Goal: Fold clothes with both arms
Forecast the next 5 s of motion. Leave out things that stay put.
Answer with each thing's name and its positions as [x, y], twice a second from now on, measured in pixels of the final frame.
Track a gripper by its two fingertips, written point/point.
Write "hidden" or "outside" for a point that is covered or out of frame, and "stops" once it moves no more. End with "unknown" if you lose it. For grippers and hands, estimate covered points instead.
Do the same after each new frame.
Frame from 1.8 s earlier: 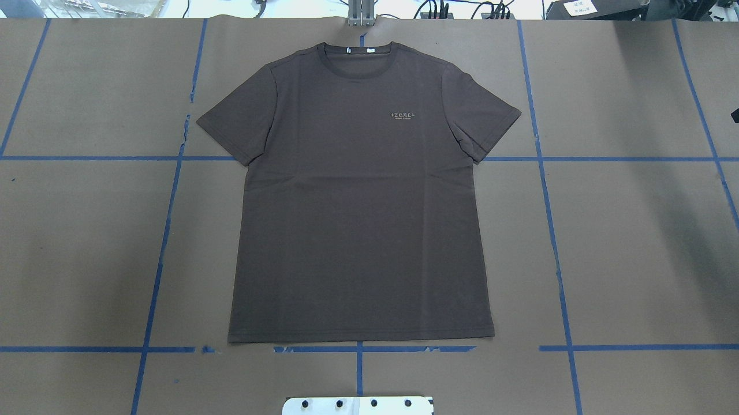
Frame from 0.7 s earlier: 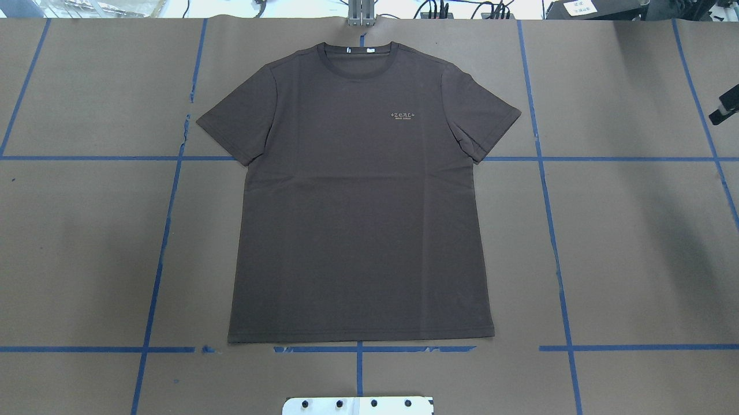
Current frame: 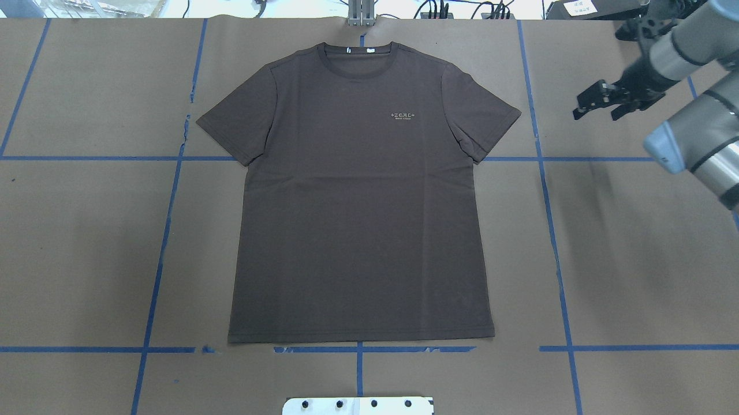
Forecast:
robot's right gripper: [572, 116]/[607, 117] [505, 108]/[538, 114] [499, 108]/[527, 113] [503, 108]/[529, 113] [507, 112]/[523, 115] [513, 113]/[513, 113] [515, 112]/[516, 112] [509, 110]/[525, 115] [506, 109]/[530, 116] [508, 111]/[528, 117] [505, 110]/[519, 114]

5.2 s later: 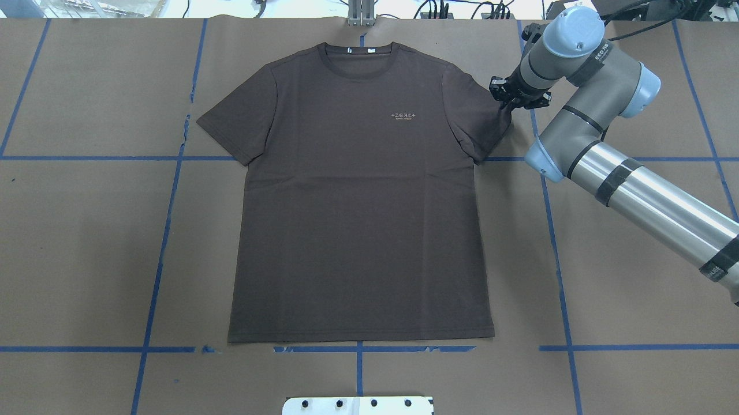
robot's left gripper: outside outside outside outside [26, 125]/[63, 129] [128, 134]/[166, 128] [163, 126]/[201, 119] [184, 124]/[218, 118] [194, 125]/[222, 121] [199, 124]/[216, 121] [211, 120]/[213, 120]
robot's right gripper: [502, 107]/[511, 110] [489, 102]/[490, 103] [430, 93]/[431, 94] [391, 97]/[401, 101] [378, 99]/[414, 119] [433, 96]/[471, 117] [453, 99]/[491, 119] stops

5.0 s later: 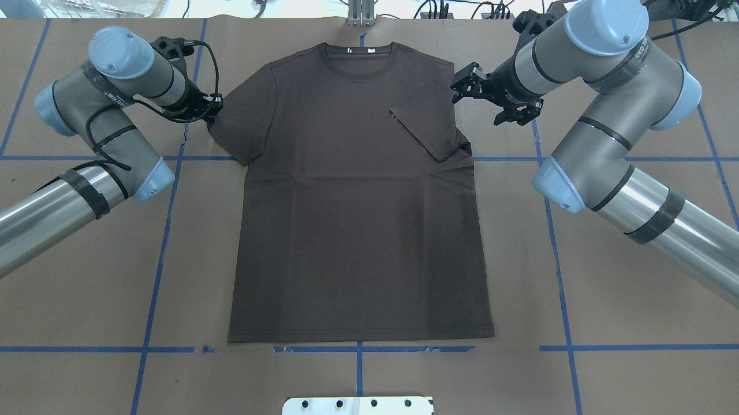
robot's left gripper: [210, 121]/[212, 120] [236, 107]/[236, 106] [276, 108]/[277, 108] [302, 110]/[307, 108] [310, 160]/[345, 143] [290, 182]/[327, 163] [286, 185]/[323, 165] [286, 185]/[323, 165] [286, 185]/[323, 165] [284, 187]/[320, 166] [242, 269]/[279, 248]
robot's right gripper: [455, 101]/[494, 120] [455, 100]/[493, 120] [457, 101]/[495, 121] [459, 103]/[498, 123] [457, 150]/[496, 170] [434, 264]/[474, 285] [455, 307]/[490, 326] [467, 313]/[499, 331] [477, 322]/[498, 334] [489, 338]/[490, 339] [486, 341]/[487, 342]

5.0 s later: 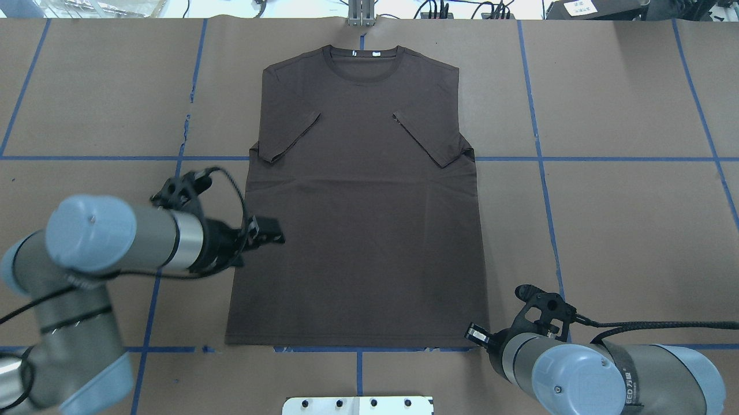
dark brown T-shirt: [360, 204] [360, 204] [360, 204] [360, 204] [361, 206] [364, 222] [367, 238] [368, 226] [366, 192] [365, 168] [361, 156]
robot's left gripper: [245, 263]/[282, 241] [219, 333]/[258, 312] [212, 347]/[250, 328] [215, 347]/[247, 331] [221, 345]/[244, 334] [241, 340]/[241, 339] [243, 370]/[244, 369] [259, 341]/[260, 341] [264, 213]/[265, 213] [250, 135]/[251, 134] [248, 111]/[248, 111]
robot's right gripper: [486, 341]/[487, 341] [486, 342]/[487, 342] [486, 342]/[487, 343] [486, 342]/[487, 343] [487, 342]/[488, 343] [488, 342]/[489, 342] [503, 364]/[504, 365] [505, 327]/[506, 328] [474, 202]/[475, 203] [465, 130]/[466, 130] [465, 112]/[466, 112]

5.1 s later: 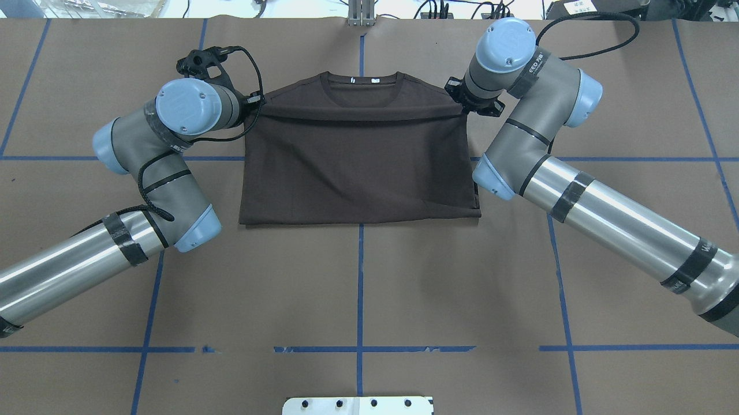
dark brown T-shirt: [360, 153] [360, 151] [360, 151] [360, 151] [360, 151] [360, 151] [359, 151] [373, 171] [428, 264] [429, 278] [429, 292]
robot's left gripper: [246, 110]/[247, 109] [241, 107]/[252, 103] [236, 102]/[257, 93] [228, 102]/[250, 93] [224, 104]/[246, 95] [223, 105]/[245, 96] [220, 107]/[242, 98] [221, 107]/[243, 98] [239, 120]/[261, 111] [253, 158]/[275, 144] [267, 240]/[292, 224]
robot's right gripper: [466, 110]/[467, 111] [461, 97]/[463, 98] [439, 87]/[468, 104] [440, 157]/[473, 180] [461, 197]/[492, 218] [462, 206]/[485, 221] [469, 214]/[470, 215] [480, 238]/[481, 238] [502, 378]/[503, 378] [490, 406]/outside [491, 300]/[537, 331]

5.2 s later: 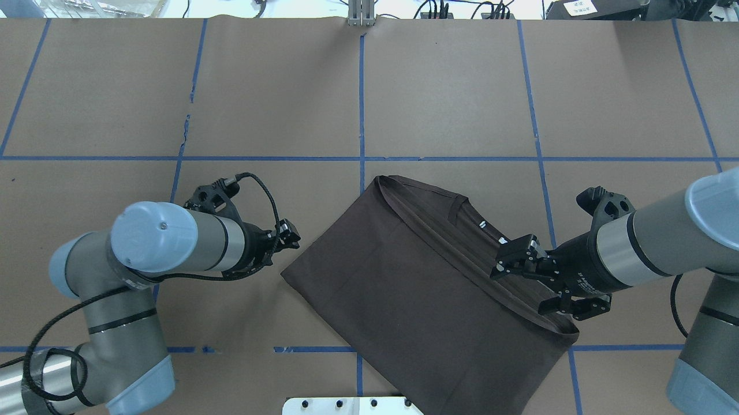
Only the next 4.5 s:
dark brown T-shirt: [430, 299] [430, 299] [430, 299] [428, 295] [405, 273] [361, 226] [341, 193] stops
robot's left gripper: [272, 259]/[297, 244] [277, 279]/[302, 265] [284, 287]/[308, 274] [295, 278]/[302, 274] [279, 220]/[280, 220] [280, 108]/[281, 108] [289, 80]/[300, 71] [267, 104]/[291, 83] stops
robot's right gripper: [493, 276]/[537, 308] [493, 269]/[536, 301] [492, 270]/[535, 301] [492, 270]/[535, 302] [485, 268]/[528, 299] [471, 259]/[513, 290] [421, 222]/[459, 251] [386, 226]/[428, 242] [375, 253]/[419, 257] [394, 268]/[437, 267]

